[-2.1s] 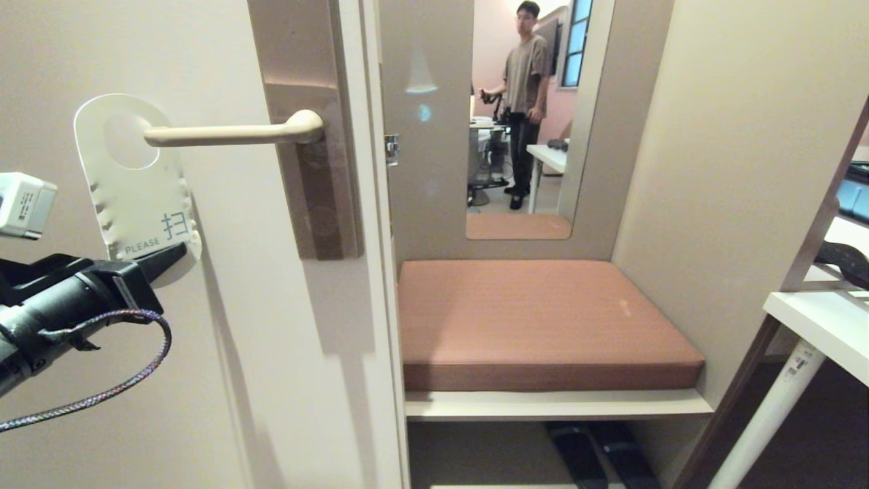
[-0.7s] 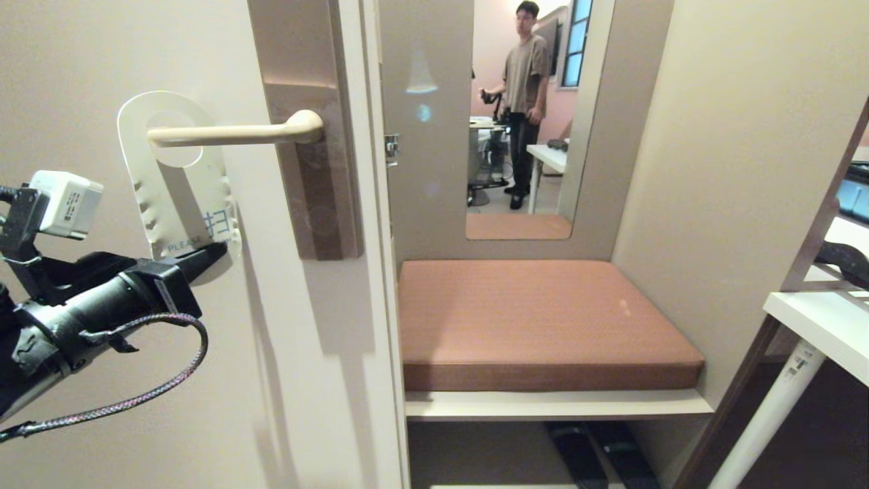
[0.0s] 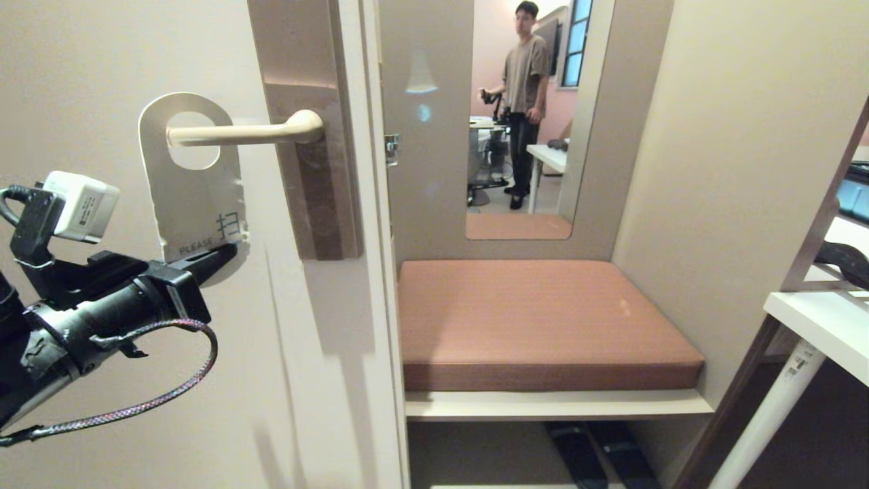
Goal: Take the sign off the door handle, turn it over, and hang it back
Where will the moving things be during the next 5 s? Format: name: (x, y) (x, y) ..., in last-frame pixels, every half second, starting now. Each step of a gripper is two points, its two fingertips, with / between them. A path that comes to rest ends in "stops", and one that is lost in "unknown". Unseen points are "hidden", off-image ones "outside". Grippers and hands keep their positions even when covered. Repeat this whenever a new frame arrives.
blue and white door sign: (194, 192) (209, 191) (225, 190) (249, 191) (257, 194) (247, 200) (241, 204) stops
robot's left gripper: (228, 247)/(230, 247) (235, 254)/(237, 255) (254, 250)/(256, 250) (276, 244)/(278, 244) (283, 248)/(285, 248) (268, 242)/(304, 253) (246, 241)/(307, 260) (199, 266)/(273, 288) (166, 277)/(238, 297) (200, 284)/(205, 285) (220, 236)/(221, 236)

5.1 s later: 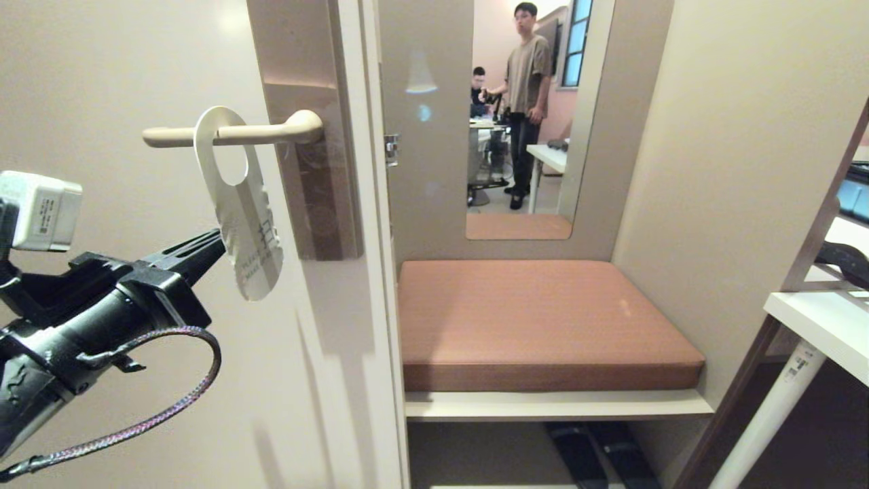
blue and white door sign: (240, 204) (241, 204) (251, 205) (274, 204) (295, 202) (306, 196) stops
robot's left gripper: (223, 236)/(225, 236) (233, 230)/(235, 230) (251, 213)/(252, 213) (270, 216)/(271, 216) (291, 205)/(293, 206) (302, 202)/(303, 202) (304, 198)/(305, 199) (322, 197)/(324, 197) (334, 200)/(335, 200) (335, 197)/(337, 197) (329, 211)/(331, 211)

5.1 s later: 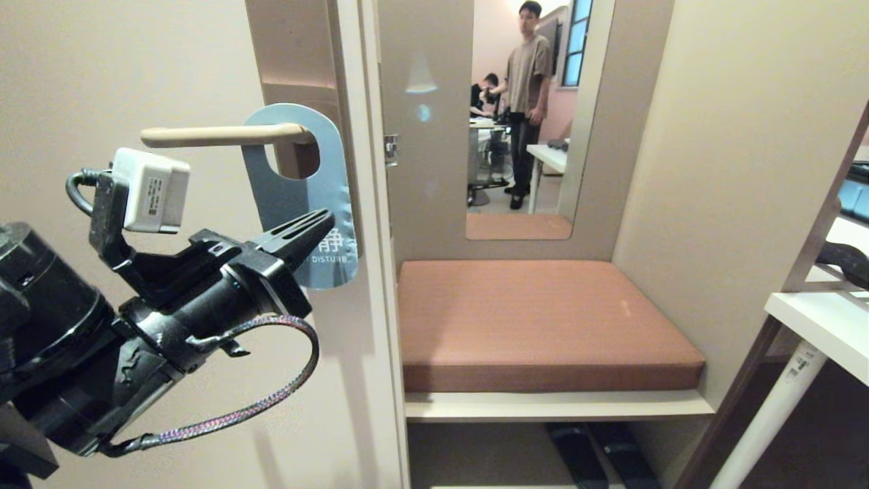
robot's left gripper: (326, 216)/(328, 216) (282, 244)/(283, 244) (199, 258)/(200, 259) (126, 302)/(128, 302) (74, 362)/(76, 363) (41, 468)/(44, 468) outside outside stops

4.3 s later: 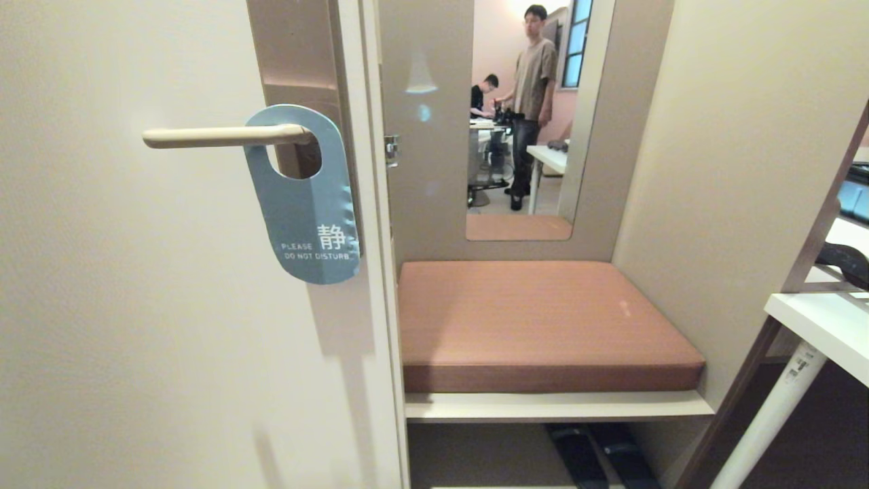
blue and white door sign: (304, 196) (304, 196) (304, 197) (326, 197) (436, 196) (451, 197) stops

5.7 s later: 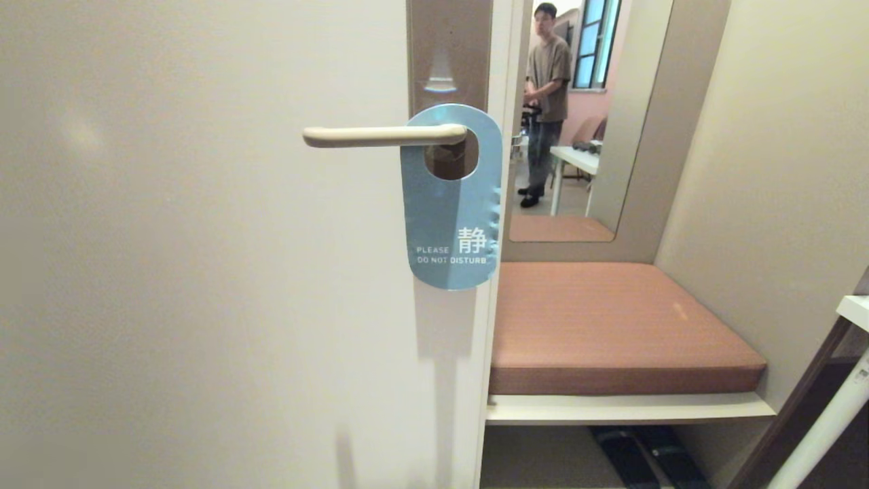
robot's right gripper: outside outside outside outside (838, 229)/(840, 229) (781, 219)/(782, 218) (734, 250)/(733, 249) (684, 253)/(683, 251) (638, 223)/(638, 222) (608, 204)/(608, 204) (571, 208)/(571, 207)

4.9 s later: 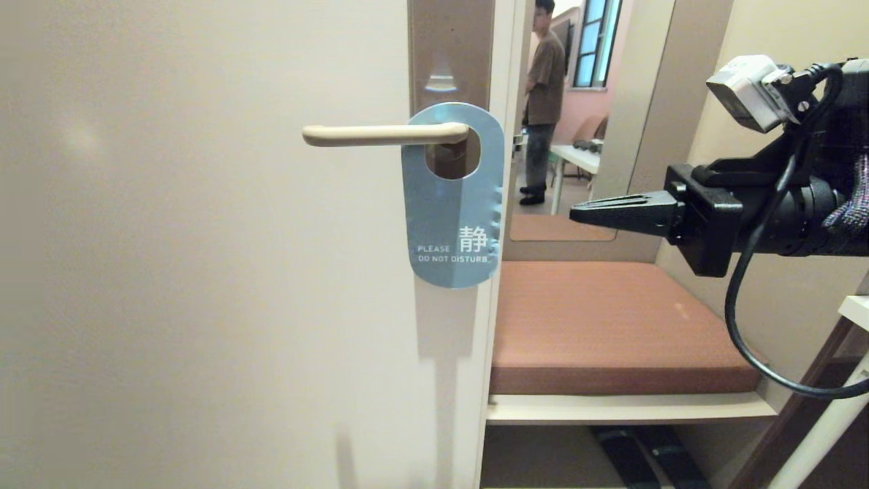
robot's right gripper: (573, 203)/(573, 202) (551, 214)/(551, 213) (527, 222)/(529, 215) (521, 239)/(530, 208) (520, 244)/(530, 202) (507, 252)/(518, 201) (496, 252)/(509, 200) (484, 259)/(497, 205) (475, 260)/(486, 204) (463, 253)/(476, 197) (451, 262)/(464, 202)

